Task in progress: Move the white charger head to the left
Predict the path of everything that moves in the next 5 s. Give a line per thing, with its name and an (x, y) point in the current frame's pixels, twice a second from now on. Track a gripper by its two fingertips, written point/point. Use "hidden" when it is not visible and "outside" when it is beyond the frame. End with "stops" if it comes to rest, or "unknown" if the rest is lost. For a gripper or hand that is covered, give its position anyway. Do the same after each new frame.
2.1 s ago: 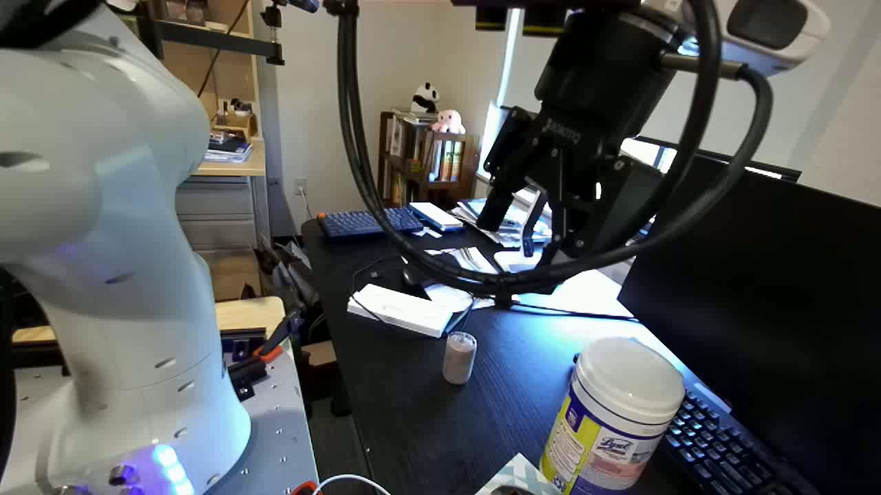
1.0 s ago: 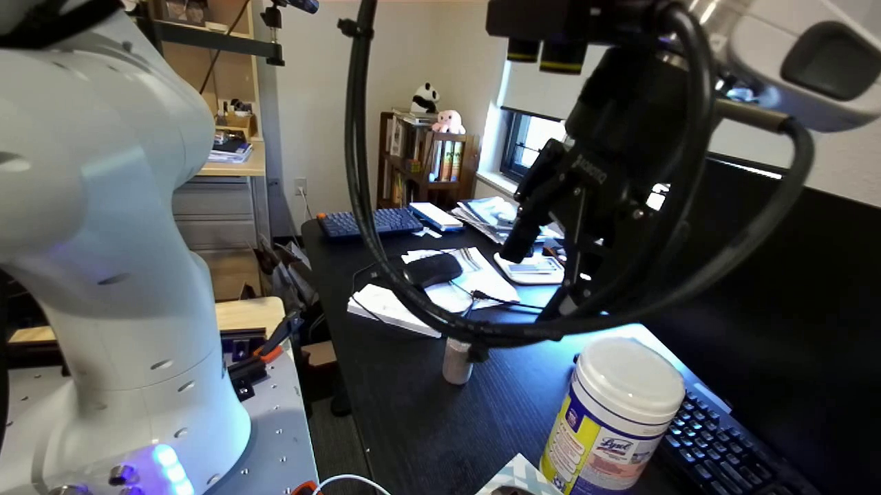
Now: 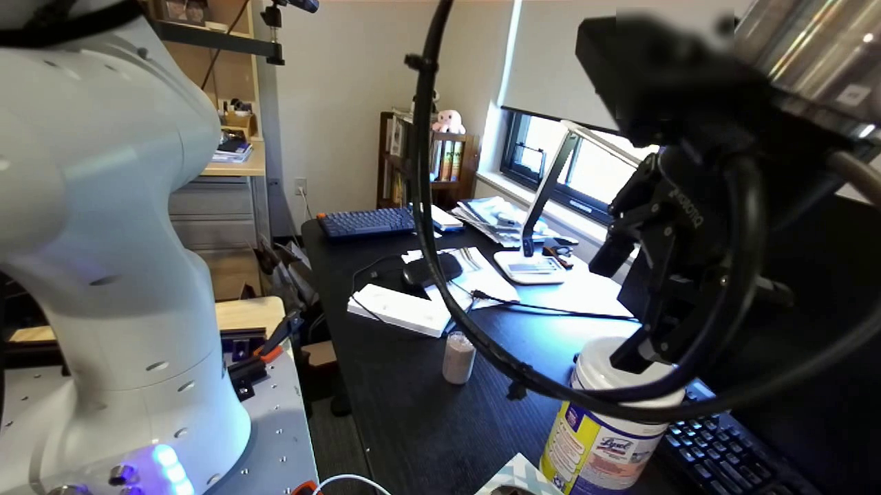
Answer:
black robot gripper: (599, 271)/(621, 362) (658, 329)/(694, 403) (727, 429)/(754, 491) outside outside outside outside outside outside outside outside

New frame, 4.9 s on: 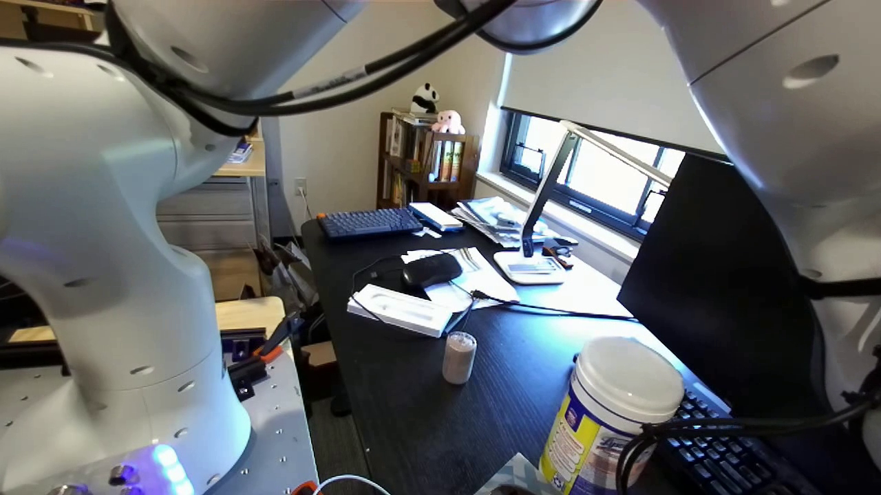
patterned tissue box: (520, 488) (520, 488) (520, 488) (520, 488) (520, 488) (520, 488) (501, 491) hidden hidden hidden hidden

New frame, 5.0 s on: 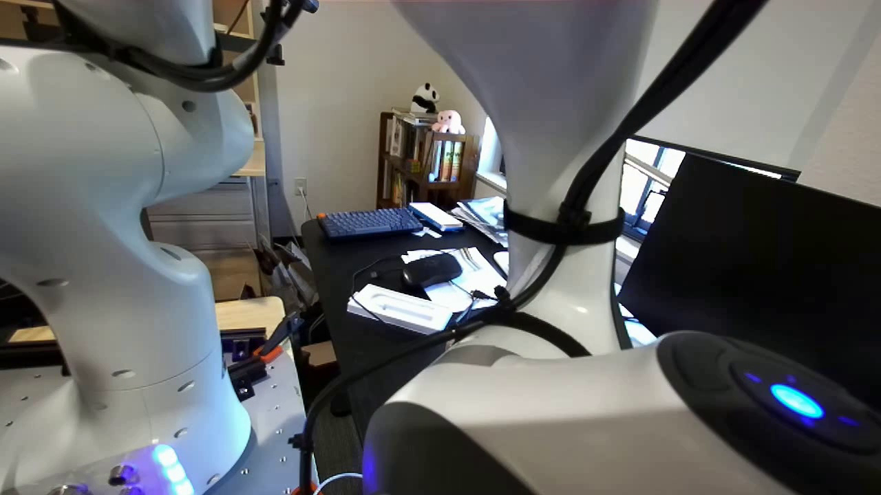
patterned tissue box: hidden hidden hidden hidden hidden hidden hidden (525, 467) (498, 448) (472, 410) (467, 407)
white charging cable: (351, 481) hidden hidden hidden hidden hidden hidden hidden hidden (454, 475) (454, 487)

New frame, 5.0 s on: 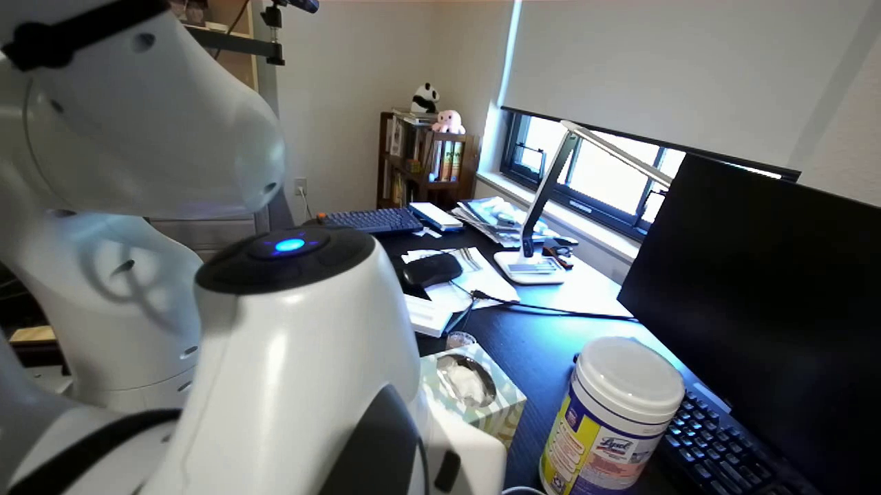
white charger head: hidden hidden hidden hidden hidden (447, 391) (459, 371) (472, 346) (486, 312) (476, 328) (448, 366)
patterned tissue box: (467, 407) hidden hidden hidden hidden (491, 364) (499, 354) (510, 342) (526, 327) stops
white charging cable: (454, 487) (454, 479) (454, 472) (441, 461) (428, 451) (416, 441) (418, 437) (423, 431) (436, 415) stops
small beige jar: (458, 357) hidden hidden hidden hidden hidden hidden hidden (478, 313) (476, 313) hidden
black robot gripper: outside outside outside outside outside (444, 382)/(454, 407) (456, 363)/(466, 386) (469, 338)/(480, 360) (483, 303)/(498, 325) (472, 318)/(486, 342) (442, 355)/(457, 379)

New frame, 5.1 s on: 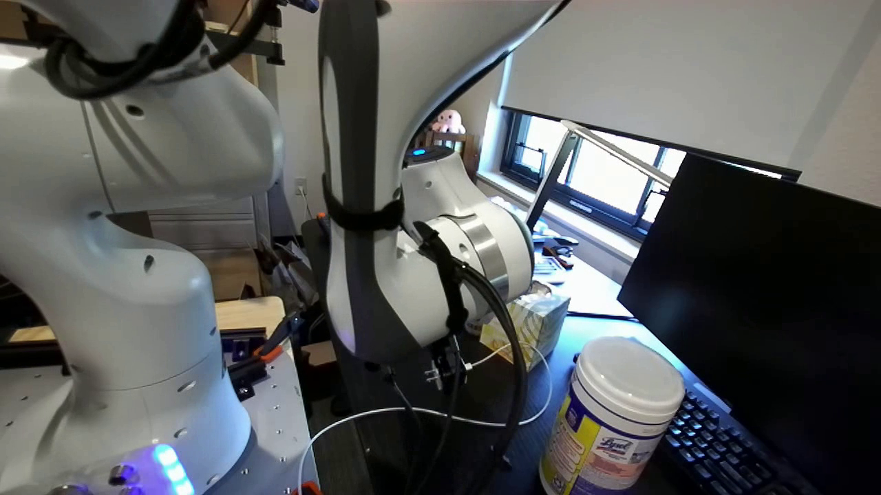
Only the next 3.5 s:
white charger head: (445, 371) (410, 418) (421, 425) (425, 426) (422, 423) stops
black robot gripper: (438, 360)/(453, 384) (405, 403)/(429, 424) (389, 402)/(447, 428) (392, 395)/(460, 420) (392, 393)/(462, 422) (392, 392)/(463, 424) (396, 377)/(468, 407) (399, 363)/(472, 389)

